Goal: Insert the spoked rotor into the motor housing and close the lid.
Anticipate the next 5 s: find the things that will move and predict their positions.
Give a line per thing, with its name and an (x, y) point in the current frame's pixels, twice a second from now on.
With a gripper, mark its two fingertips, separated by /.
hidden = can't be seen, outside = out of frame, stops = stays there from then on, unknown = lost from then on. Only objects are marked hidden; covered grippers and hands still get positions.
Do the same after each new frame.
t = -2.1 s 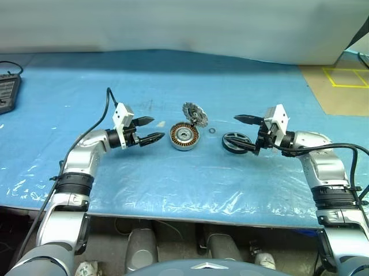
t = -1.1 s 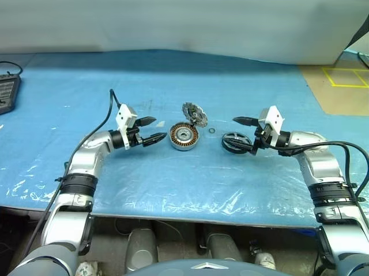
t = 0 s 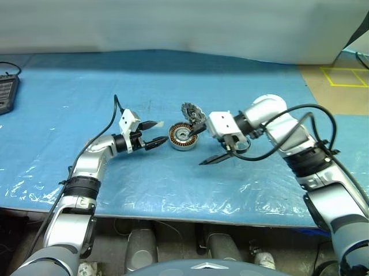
motor housing with copper coils: (184, 136) (184, 136) (183, 137) (183, 140) (183, 150) (179, 158) stops
round silver motor lid: (194, 114) (194, 114) (193, 114) (192, 118) (191, 127) (187, 133) (181, 133) stops
left gripper: (158, 122)/(168, 137) (157, 126)/(168, 141) (156, 127)/(167, 142) (152, 127)/(164, 142) (143, 128)/(155, 143) (144, 129)/(157, 143) (147, 128)/(159, 143) (149, 130)/(161, 145) (150, 131)/(162, 146) stops
right gripper: (188, 136)/(199, 164) (181, 136)/(191, 160) (182, 135)/(191, 155) (185, 140)/(191, 152) (186, 147)/(194, 161) (182, 153)/(192, 170) (189, 144)/(199, 170) (205, 133)/(202, 155) (206, 128)/(197, 144) (212, 126)/(202, 140) (209, 135)/(207, 138)

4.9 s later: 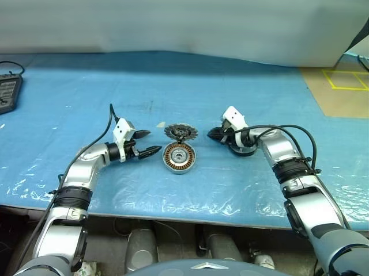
small dark washer: (210, 133) (210, 151) (184, 152) (179, 155) stops
left gripper: (151, 132)/(162, 147) (151, 136)/(162, 152) (153, 148)/(160, 170) (157, 146)/(164, 170) (156, 144)/(163, 167) stops
right gripper: (209, 132)/(207, 135) (210, 147)/(208, 152) (184, 146)/(184, 154) (178, 150)/(178, 156) (179, 150)/(178, 156) (178, 151)/(177, 156) (175, 143)/(173, 164) (176, 145)/(174, 160) (179, 148)/(178, 155) (179, 150)/(178, 154) (178, 152)/(178, 155)

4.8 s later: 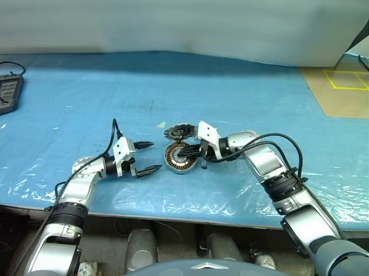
spoked rotor: hidden hidden hidden (248, 147) (249, 147) (250, 147) (249, 147) (248, 147) (247, 148) (240, 148) (215, 147)
right gripper: (178, 152)/(178, 155) (178, 154)/(178, 156) (180, 151)/(180, 154) (214, 139)/(211, 145) (247, 129)/(243, 139) (256, 132)/(252, 143) (257, 139)/(254, 150) (254, 140)/(253, 151) (252, 142)/(252, 153) (243, 142)/(245, 154) (218, 141)/(220, 154)

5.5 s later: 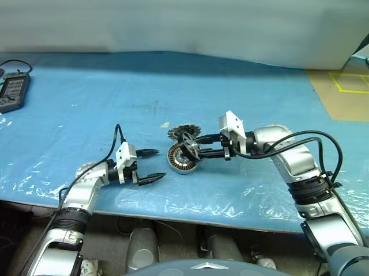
round silver motor lid: (184, 132) (184, 132) (184, 132) (184, 132) (184, 132) (184, 133) (181, 133) (181, 136) (179, 151) (179, 156) (180, 156)
spoked rotor: (189, 147) (186, 151) (183, 156) (183, 156) (183, 156) (183, 157) (181, 157) (180, 158) hidden hidden hidden
left gripper: (160, 151)/(166, 174) (159, 151)/(166, 173) (159, 151)/(165, 173) (158, 151)/(165, 172) (157, 151)/(165, 172) (157, 151)/(164, 172) (156, 150)/(164, 172) (156, 150)/(163, 171) (153, 147)/(161, 168) stops
right gripper: (193, 140)/(196, 154) (191, 144)/(193, 156) (192, 142)/(191, 159) (189, 141)/(187, 160) (184, 144)/(183, 154) (185, 145)/(185, 148) (197, 133)/(196, 136) (197, 122)/(196, 125) (182, 144)/(181, 146) (177, 151)/(176, 154) (179, 143)/(175, 155)

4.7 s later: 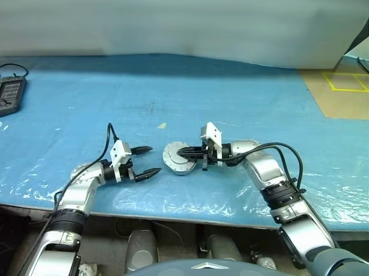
left gripper: (153, 148)/(161, 168) (154, 147)/(162, 168) (154, 147)/(162, 168) (153, 148)/(162, 168) (153, 148)/(162, 168) (153, 148)/(161, 168) (153, 148)/(161, 168) (153, 148)/(161, 168) (153, 148)/(162, 168) (154, 147)/(163, 165) (156, 144)/(164, 159)
right gripper: (178, 151)/(177, 154) (179, 139)/(174, 155) (178, 139)/(172, 161) (179, 140)/(174, 163) (179, 141)/(174, 164) (176, 144)/(174, 164) stops

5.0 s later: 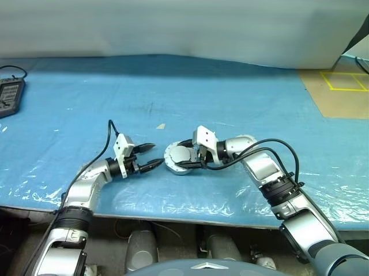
motor housing with copper coils: (181, 160) (181, 160) (181, 160) (182, 160) (182, 160) (183, 159) (182, 158) (181, 158) (181, 156) (182, 147) (185, 131)
round silver motor lid: (181, 156) (181, 156) (181, 157) (182, 157) (182, 157) (182, 156) (182, 155) (181, 155) (181, 154) (181, 145) (185, 130)
left gripper: (156, 144)/(164, 159) (163, 150)/(165, 152) (164, 152)/(165, 154) (166, 154)/(167, 157) (168, 157)/(170, 160) (168, 157)/(170, 160) (168, 158)/(170, 160) (167, 155)/(168, 158) (165, 153)/(166, 155) (160, 146)/(162, 148) (160, 132)/(168, 135)
right gripper: (176, 144)/(175, 164) (176, 144)/(175, 164) (176, 145)/(175, 164) (178, 144)/(176, 164) (179, 143)/(176, 164) (189, 141)/(183, 159) (198, 141)/(189, 152) (194, 148)/(189, 154) (192, 151)/(189, 153) (193, 142)/(190, 142) (197, 125)/(194, 123)

